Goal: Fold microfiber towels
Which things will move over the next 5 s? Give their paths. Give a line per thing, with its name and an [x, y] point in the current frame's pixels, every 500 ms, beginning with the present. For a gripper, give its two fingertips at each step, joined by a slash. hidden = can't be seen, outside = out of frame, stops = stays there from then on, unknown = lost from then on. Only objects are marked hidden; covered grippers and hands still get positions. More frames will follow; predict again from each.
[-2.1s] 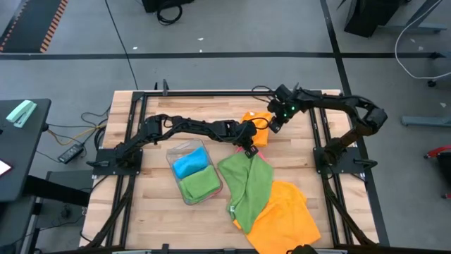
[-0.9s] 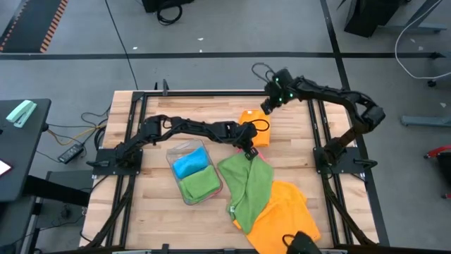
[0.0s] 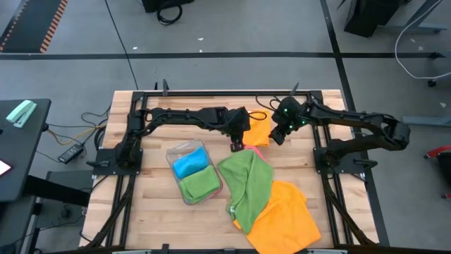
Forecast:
folded orange towel: [256, 128] [258, 130] [259, 131] [260, 132] [263, 133] [265, 134] [265, 134] [265, 134] [266, 131] stops
robot's left gripper: [243, 134]/[243, 136] [251, 117]/[252, 118] [245, 115]/[246, 115] [249, 119]/[249, 120] [245, 123]/[245, 124] [245, 134]/[246, 135] [244, 136]/[244, 137] [244, 136]/[244, 136] [242, 136]/[243, 137] [242, 136]/[242, 137] [242, 132]/[242, 133]
robot's right gripper: [269, 137]/[271, 133] [262, 139]/[264, 135] [262, 142]/[264, 138] [271, 153]/[272, 150] [268, 137]/[270, 133] [269, 122]/[273, 119] [266, 116]/[270, 111] [268, 121]/[270, 114] [269, 120]/[269, 118] [270, 111]/[270, 111] [269, 116]/[269, 116]

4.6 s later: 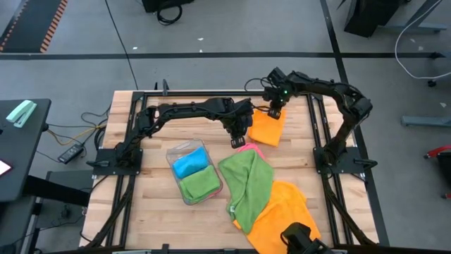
folded orange towel: [267, 126] [264, 129] [263, 134] [263, 137] stops
robot's left gripper: [242, 136]/[242, 137] [242, 131]/[243, 132] [241, 128]/[241, 128] [241, 128]/[241, 128] [240, 128]/[240, 128] [241, 126]/[241, 126] [240, 126]/[240, 126] [239, 126]/[240, 127] [232, 122]/[232, 123] stops
robot's right gripper: [271, 110]/[271, 110] [267, 118]/[267, 118] [264, 132]/[264, 131] [263, 138]/[263, 138] [261, 141]/[261, 141] [261, 145]/[261, 145] [263, 148]/[264, 145] [263, 141]/[265, 135] [263, 130]/[266, 124] [266, 129]/[268, 123] [264, 140]/[264, 134]

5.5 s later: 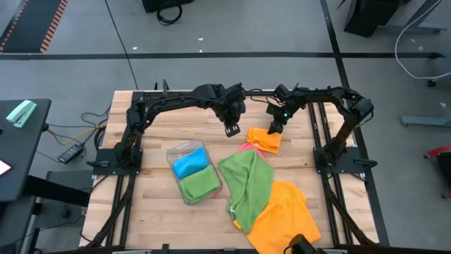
folded orange towel: [264, 140] [264, 142] [262, 144] [260, 140] [249, 142] [233, 152] [222, 158] [226, 167] [230, 171] [232, 175] [233, 176]
robot's left gripper: [236, 125]/[236, 126] [236, 126]/[237, 127] [236, 126]/[236, 127] [233, 125]/[233, 125] [233, 115]/[233, 116] [217, 135]/[218, 136] [189, 156]/[189, 156] [198, 148]/[200, 154] [214, 154]/[216, 162] [232, 150]/[232, 157] [233, 170]/[230, 175]
robot's right gripper: [268, 134]/[270, 130] [265, 141]/[266, 138] [263, 147]/[263, 145] [263, 141]/[263, 140] [259, 138]/[259, 138] [241, 152]/[241, 151] [222, 162]/[222, 161] [229, 167]/[229, 166] [234, 171]/[234, 170] [235, 175]/[235, 174] [237, 175]/[237, 174]

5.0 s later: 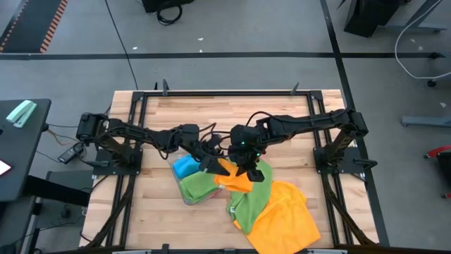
folded orange towel: [233, 176] [233, 176] [233, 171] [233, 171] [232, 178] [218, 173] [207, 179] [204, 182] [201, 184] stops
robot's left gripper: [233, 170]/[230, 175] [233, 169]/[231, 175] [233, 168]/[233, 172] [233, 169]/[233, 169] [232, 176]/[232, 176] [219, 170]/[220, 171] [205, 175]/[205, 175] [202, 180]/[203, 180] [197, 181]/[203, 184] [186, 176]/[194, 183] [203, 169]/[208, 175]
robot's right gripper: [237, 175]/[237, 174] [237, 175]/[237, 174] [237, 170]/[236, 169] [237, 170]/[237, 169] [242, 168]/[241, 161] [249, 156]/[248, 148] [249, 147]/[248, 140] stops

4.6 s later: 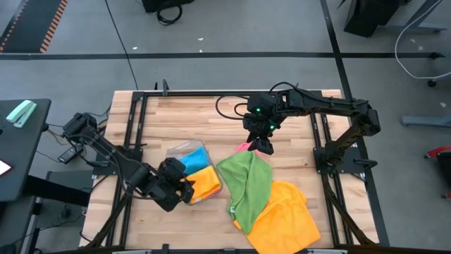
unfolded green towel: [247, 186] [247, 186] [247, 186] [247, 186] [247, 186] [247, 186] [246, 173] [244, 157] [242, 141] [246, 144] [246, 146]
robot's left gripper: [188, 176]/[195, 182] [208, 171]/[212, 177] [211, 176]/[214, 182] [214, 174]/[216, 179] [217, 171]/[218, 175] [219, 168]/[221, 172] [219, 168]/[221, 171] [220, 165]/[221, 168] [231, 155]/[233, 158] [230, 151]/[231, 154] [231, 132]/[232, 135]
robot's right gripper: [249, 151]/[248, 143] [248, 150]/[247, 142] [248, 150]/[248, 142] [245, 155]/[245, 148] [248, 155]/[249, 147] [257, 157]/[257, 152] [250, 153]/[250, 152] [240, 131]/[240, 131] [248, 116]/[248, 116] [252, 124]/[252, 124] [252, 125]/[252, 125]

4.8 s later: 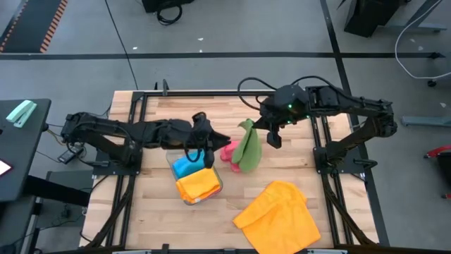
unfolded green towel: [247, 147] [245, 143] [242, 142] [238, 143] [245, 146] [243, 152] [243, 153] [244, 152] [240, 150] [231, 147] [231, 141]
robot's left gripper: [231, 140]/[232, 143] [230, 118]/[232, 121] [222, 111]/[224, 114] [227, 124]/[228, 129] [227, 127]/[228, 133] [231, 124]/[233, 130] [236, 130]/[236, 136] [234, 134]/[235, 141] [235, 137]/[235, 138] [230, 115]/[231, 115] [241, 108]/[241, 109]
robot's right gripper: [253, 126]/[253, 126] [252, 121]/[252, 121] [248, 127]/[248, 126] [246, 125]/[246, 125] [248, 127]/[248, 127] [249, 134]/[249, 134] [249, 136]/[249, 136] [249, 135]/[249, 135] [249, 135]/[249, 135] [251, 121]/[252, 114] [243, 110]/[247, 103]

